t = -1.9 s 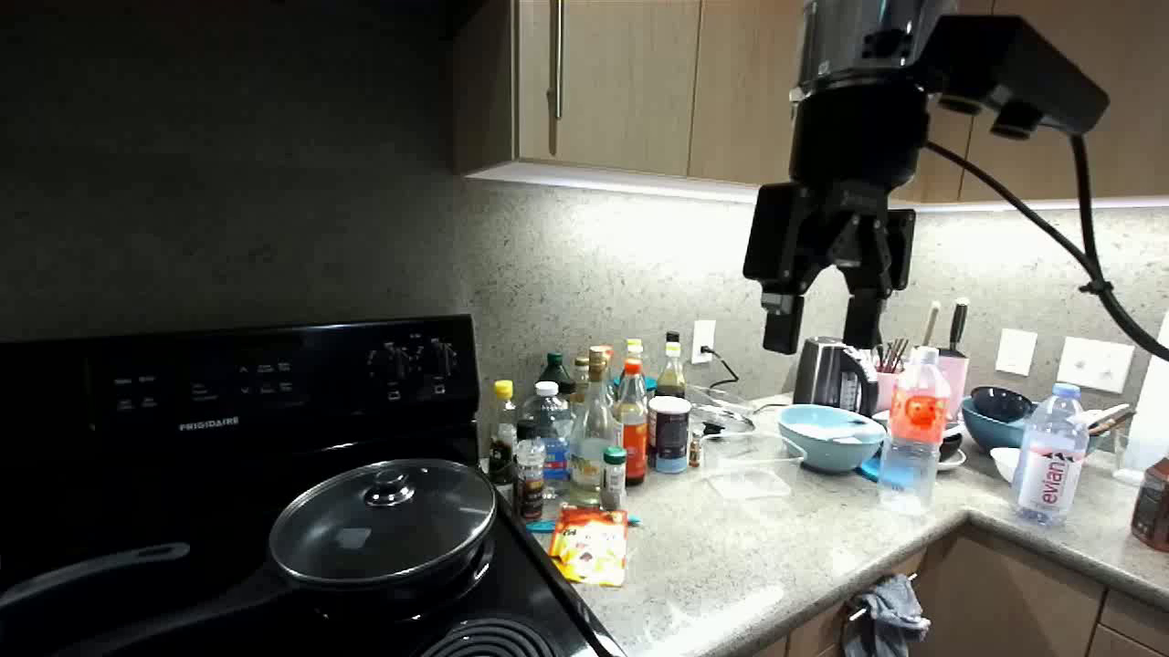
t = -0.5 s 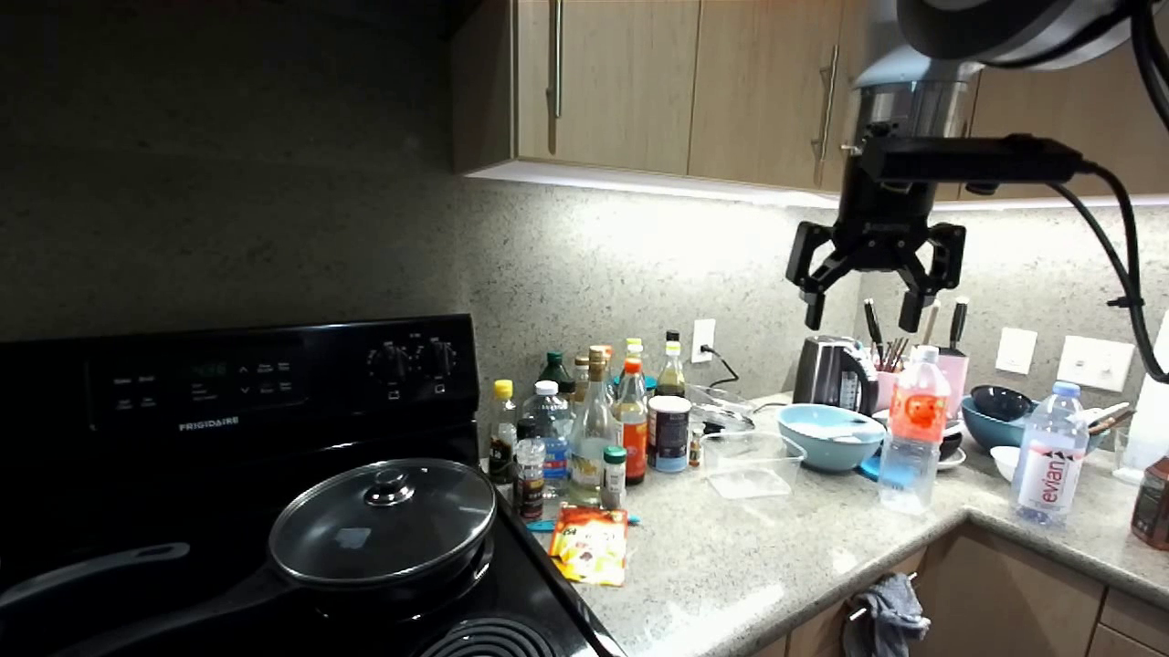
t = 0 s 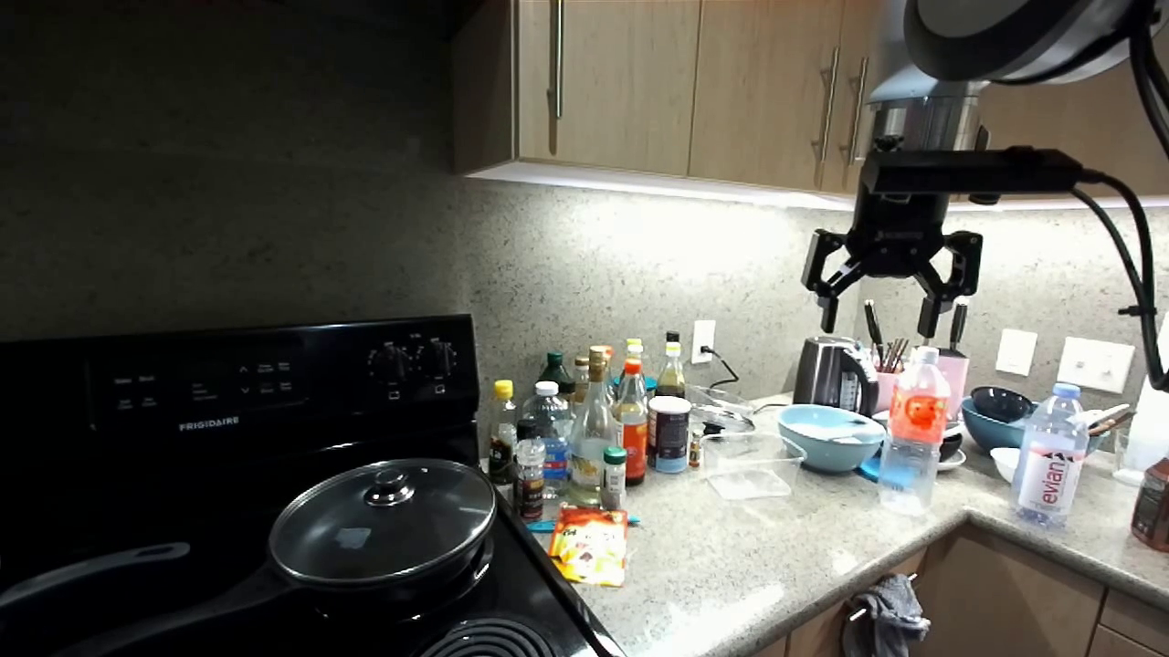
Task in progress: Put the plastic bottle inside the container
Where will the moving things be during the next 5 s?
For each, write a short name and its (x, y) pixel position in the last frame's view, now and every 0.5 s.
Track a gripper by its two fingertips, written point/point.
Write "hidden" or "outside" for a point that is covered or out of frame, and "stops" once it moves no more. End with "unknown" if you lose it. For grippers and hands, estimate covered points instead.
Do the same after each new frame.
gripper: (921, 334)/(830, 331) (947, 348)/(861, 343) (980, 372)/(899, 366) (979, 375)/(899, 369) (986, 392)/(917, 383) (975, 391)/(910, 381) (963, 386)/(899, 374) (947, 386)/(889, 370) (957, 381)/(911, 362) (954, 381)/(909, 362) (939, 400)/(887, 382)

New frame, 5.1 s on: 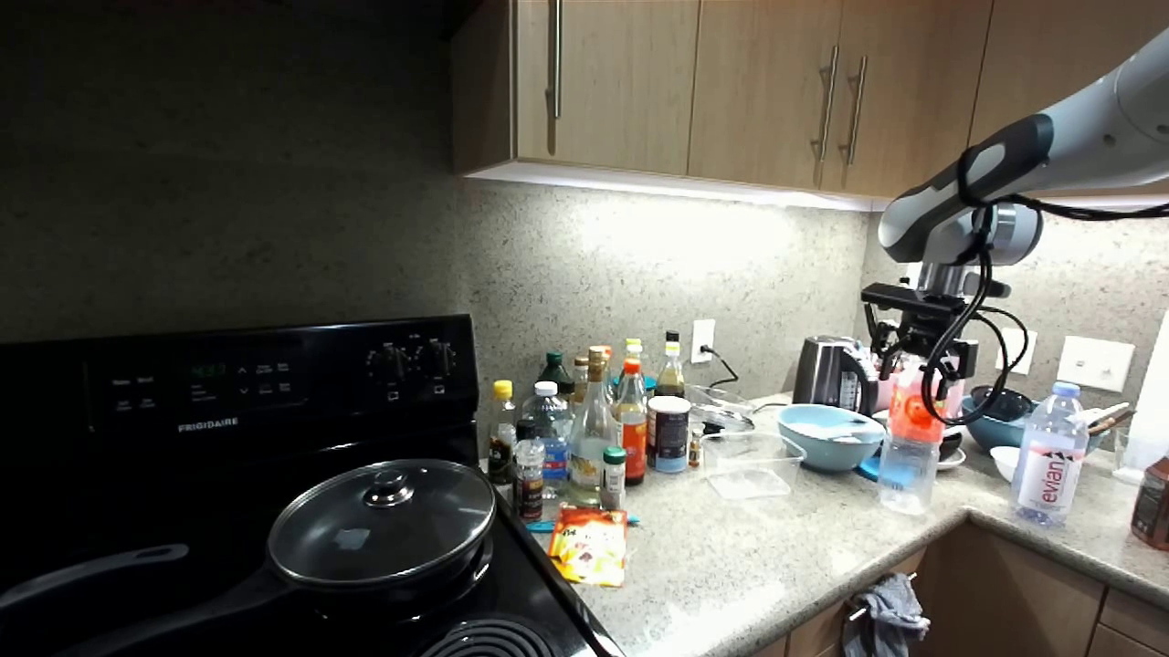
gripper: (938, 400)/(887, 382) (952, 401)/(901, 384) (959, 395)/(909, 378) (946, 378)/(899, 359) (939, 357)/(893, 337) (944, 370)/(900, 351) (942, 366)/(899, 346) (954, 376)/(912, 357) (950, 376)/(909, 357) stops

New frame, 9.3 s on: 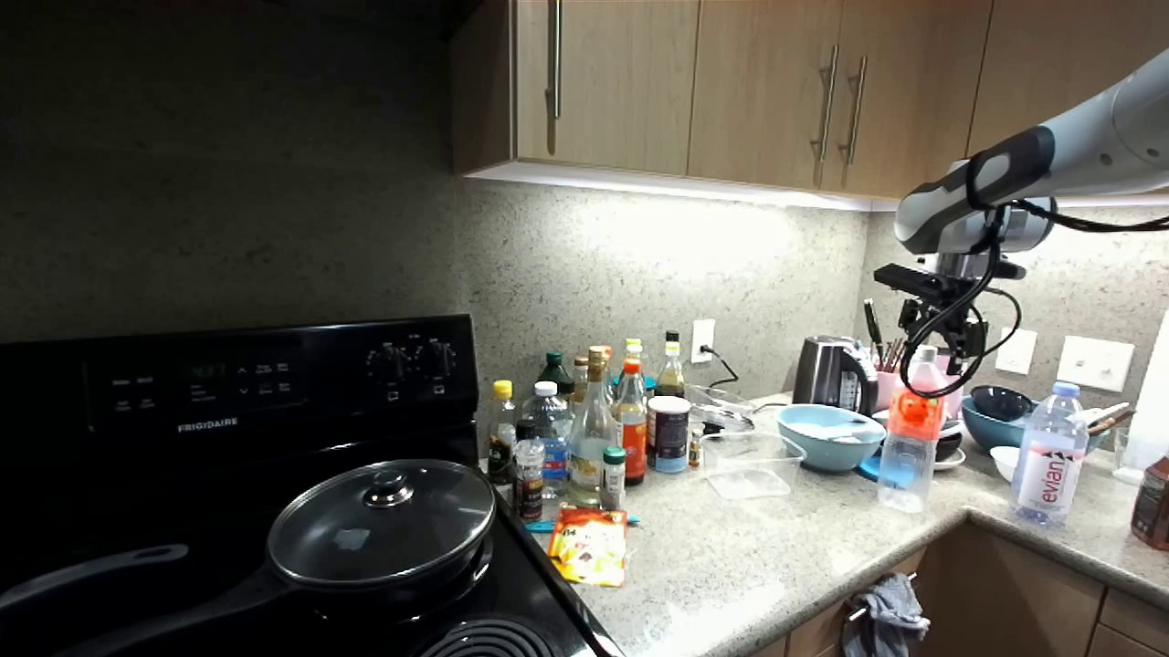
plastic bottle with red label: (913, 433) (908, 428) (903, 423) (894, 418) (873, 406) (851, 395) (835, 387) (814, 380) (804, 381) (803, 408) (802, 431)
large light blue bowl: (831, 438) (828, 437) (826, 435) (822, 434) (816, 432) (809, 430) stops
gripper: (951, 375)/(913, 356) (939, 375)/(919, 364) (935, 370)/(920, 362) (924, 355)/(908, 348) (915, 305)/(900, 296) (892, 321)/(877, 313) (868, 327)/(853, 319) (846, 321)/(829, 313) (835, 325)/(818, 317) (827, 368)/(809, 361) (827, 370)/(808, 364)

